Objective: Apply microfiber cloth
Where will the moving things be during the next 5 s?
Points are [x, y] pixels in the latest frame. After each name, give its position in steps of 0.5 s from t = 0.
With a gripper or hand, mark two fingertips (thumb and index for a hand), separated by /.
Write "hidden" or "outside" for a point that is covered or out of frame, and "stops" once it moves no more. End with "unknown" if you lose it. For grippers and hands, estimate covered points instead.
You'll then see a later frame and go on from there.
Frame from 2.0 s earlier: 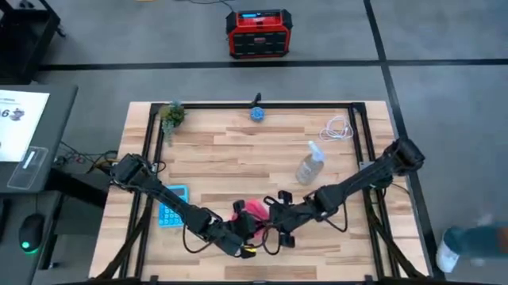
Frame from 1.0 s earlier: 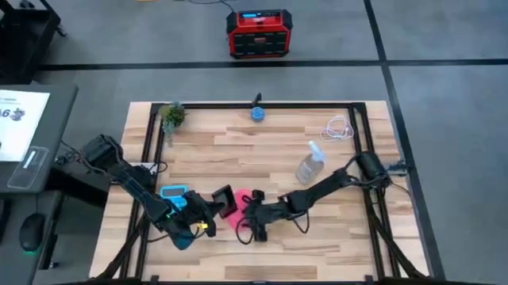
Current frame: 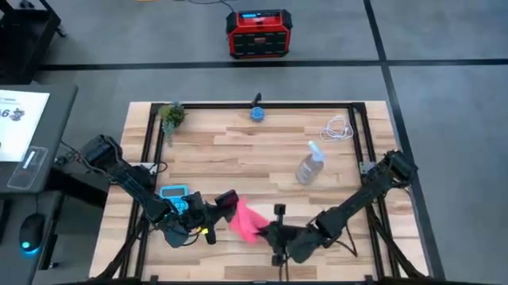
black smartphone: [226, 203] [230, 203] [232, 205] [232, 207] stops
pink microfiber cloth: [248, 221] [240, 216] [237, 218] [244, 216] [252, 217] [252, 231] [246, 220] [255, 211] [248, 216] [243, 212] [274, 218]
right gripper: [257, 230]/[256, 233] [247, 214]/[246, 217] [244, 214]/[244, 217] [250, 212]/[249, 216] [255, 214]/[254, 217] [259, 229]/[258, 232] [252, 212]/[252, 215] [256, 208]/[256, 211] [253, 213]/[252, 217] [250, 205]/[249, 208] [281, 213]/[279, 216]

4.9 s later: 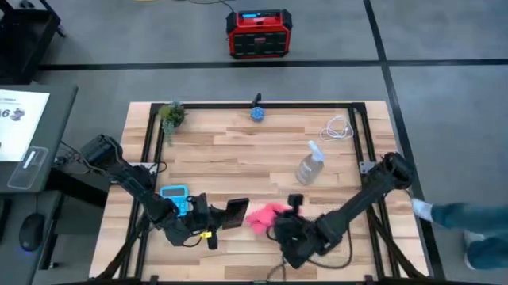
black smartphone: [235, 214] [232, 200] [230, 194] [229, 192] [232, 194] [242, 202] [242, 202] [241, 202] [242, 202] [244, 201] [246, 198]
pink microfiber cloth: [268, 218] [290, 219] [303, 217] [311, 221] [315, 226] [309, 224] [281, 215] [253, 207] [236, 202] [239, 199] [247, 187]
left gripper: [235, 213]/[233, 218] [230, 197]/[229, 203] [228, 188]/[228, 194] [229, 189]/[228, 195] [232, 197]/[231, 201] [237, 205]/[236, 210] [235, 206]/[235, 213] [234, 208]/[233, 216] [232, 210]/[232, 218] stops
right gripper: [275, 212]/[273, 215] [296, 215]/[294, 219] [308, 219]/[306, 222] [317, 217]/[315, 226] [322, 214]/[320, 230] [308, 219]/[307, 233] [280, 213]/[279, 223] [251, 207]/[251, 213] [234, 203]/[234, 207] [237, 201]/[236, 204] [243, 191]/[241, 194]
hand on the right: outside outside [491, 110]/[483, 109] [489, 110]/[482, 109] [484, 117]/[477, 115] [473, 147]/[467, 143] outside outside outside outside outside

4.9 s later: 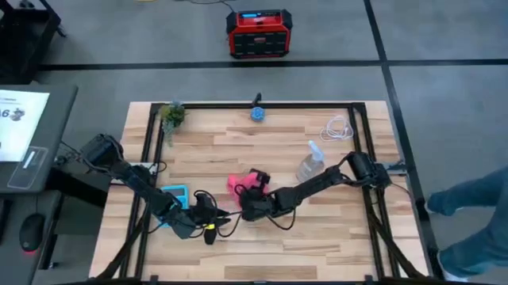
pink microfiber cloth: [247, 188] [250, 182] [247, 181] [250, 181] [279, 203] [300, 220] [307, 221] [315, 221] stops
left gripper: [230, 213]/[231, 220] [229, 213]/[230, 221] [229, 214]/[230, 221] [228, 213]/[230, 220] [228, 212]/[230, 220] [224, 202]/[225, 208] [217, 184]/[217, 189] [210, 166]/[210, 170] [203, 159]/[202, 163] stops
right gripper: [242, 192]/[240, 196] [245, 186]/[242, 189] [242, 185]/[241, 188] [251, 187]/[249, 190] [286, 209]/[284, 212] [308, 215]/[307, 219] [315, 201]/[316, 206] [322, 187]/[325, 193] [321, 176]/[325, 183] [318, 171]/[321, 178] [318, 171]/[321, 178]

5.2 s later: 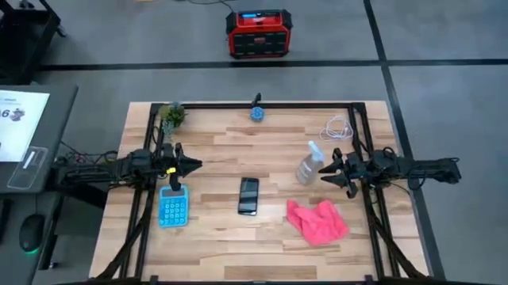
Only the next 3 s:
hand on the left: outside [47, 247]/[20, 237] [43, 227]/[9, 223] [43, 227]/[19, 223] stops

